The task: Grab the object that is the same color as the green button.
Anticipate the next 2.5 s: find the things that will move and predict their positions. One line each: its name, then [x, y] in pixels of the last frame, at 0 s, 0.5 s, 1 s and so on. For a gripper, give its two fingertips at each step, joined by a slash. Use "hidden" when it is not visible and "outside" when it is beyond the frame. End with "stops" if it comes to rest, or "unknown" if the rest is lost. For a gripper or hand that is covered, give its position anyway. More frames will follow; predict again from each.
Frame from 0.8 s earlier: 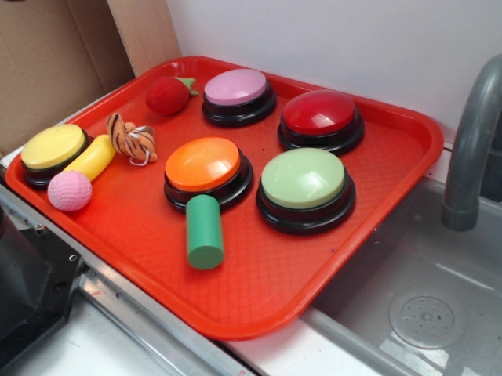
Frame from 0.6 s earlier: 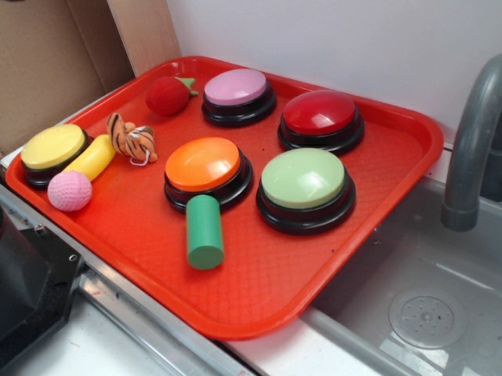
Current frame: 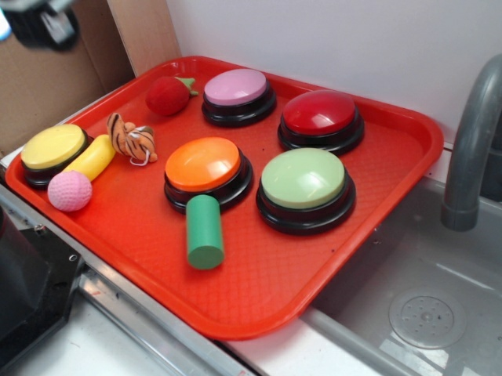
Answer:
green cylinder block: [204, 232] [204, 232] [204, 232] [204, 232] [193, 217] [180, 198]
robot's right gripper: [4, 45]/[55, 51] [75, 150]/[137, 147] [139, 216]/[206, 216] [174, 248]/[239, 249] [181, 259]/[231, 259] [173, 235]/[220, 239]

